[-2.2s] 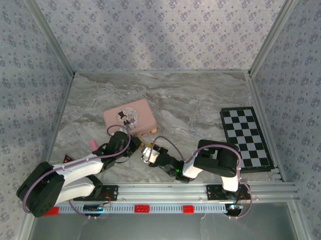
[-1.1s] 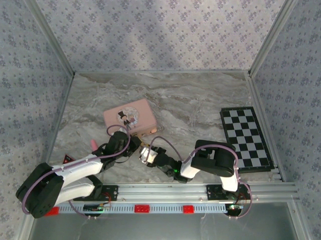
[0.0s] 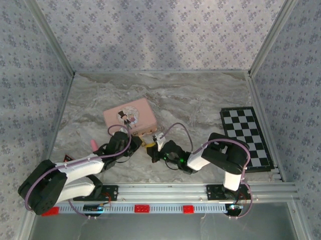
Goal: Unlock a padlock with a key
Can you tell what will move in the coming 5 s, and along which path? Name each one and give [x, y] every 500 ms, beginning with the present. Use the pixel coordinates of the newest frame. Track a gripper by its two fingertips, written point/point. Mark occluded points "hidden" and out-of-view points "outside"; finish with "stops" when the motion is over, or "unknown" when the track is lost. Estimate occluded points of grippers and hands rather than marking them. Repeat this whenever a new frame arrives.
pink cartoon suitcase box: [130, 121] [130, 121] [130, 121] [130, 121] [130, 121] [130, 121] [131, 120] [133, 119] [136, 118] stops
small silver key: [147, 146] [148, 146] [149, 146] [149, 146] [149, 147] [148, 148] [147, 148] [148, 148] [146, 148] [142, 146] [139, 145]
robot's left gripper: [140, 138]/[141, 138] [139, 140]/[142, 136] [135, 138]/[139, 133] [129, 135]/[135, 130] [110, 128]/[120, 123] [102, 136]/[113, 128] [108, 136]/[117, 128] [117, 137]/[127, 130] [121, 137]/[130, 130] stops
robot's right gripper: [147, 146]/[147, 145] [147, 146]/[147, 146] [149, 146]/[149, 146] [151, 145]/[151, 145] [152, 145]/[152, 145] [150, 146]/[154, 145] [147, 136]/[151, 134] [145, 139]/[150, 136] [146, 139]/[148, 138] [147, 137]/[147, 137] [147, 135]/[149, 136]

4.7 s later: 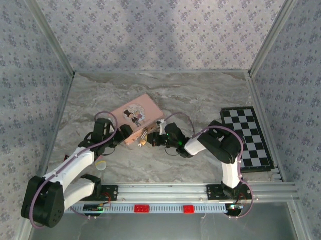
brass padlock: [144, 139] [143, 139] [139, 137] [139, 137] [140, 137] [142, 135] [144, 131] [147, 130] [153, 131] [163, 136] [173, 141]
small silver key: [140, 145] [139, 145] [138, 143] [138, 143] [138, 142] [140, 140] [141, 137] [142, 136] [148, 136] [157, 140] [167, 145]
robot's left gripper: [120, 135]/[129, 128] [119, 136]/[129, 128] [119, 136]/[129, 128] [120, 137]/[129, 129] [119, 136]/[129, 129] [119, 136]/[128, 129] [119, 136]/[128, 129] [119, 136]/[128, 129] [119, 136]/[128, 128] [114, 134]/[125, 127] [110, 133]/[120, 126]
robot's right gripper: [147, 136]/[147, 136] [146, 135]/[149, 135] [142, 133]/[145, 133] [143, 129]/[144, 129] [145, 129]/[146, 129] [148, 127]/[148, 127] [151, 126]/[151, 126] [153, 126]/[153, 126] [159, 127]/[159, 127] [170, 132]/[170, 133] [179, 136]/[179, 136]

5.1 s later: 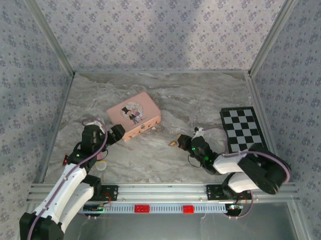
brass padlock: [175, 142] [183, 147] [192, 151] [193, 152] stops
small silver key: [170, 145] [179, 151] [188, 157] [189, 158] [190, 159] stops
robot's left gripper: [109, 133]/[120, 126] [110, 135]/[121, 128] [110, 134]/[121, 127] [107, 136]/[118, 129] [90, 132]/[105, 124] [68, 137]/[84, 125] [77, 129]/[94, 122] [83, 117]/[101, 113] stops
robot's right gripper: [181, 135]/[181, 136] [193, 140]/[193, 140] [199, 145]/[199, 145] [200, 148]/[205, 151] [201, 135]/[211, 136] [221, 120]/[237, 122] [222, 121]/[237, 123] [219, 117]/[234, 118] [216, 116]/[230, 116] [216, 116]/[230, 116] [215, 114]/[232, 114]

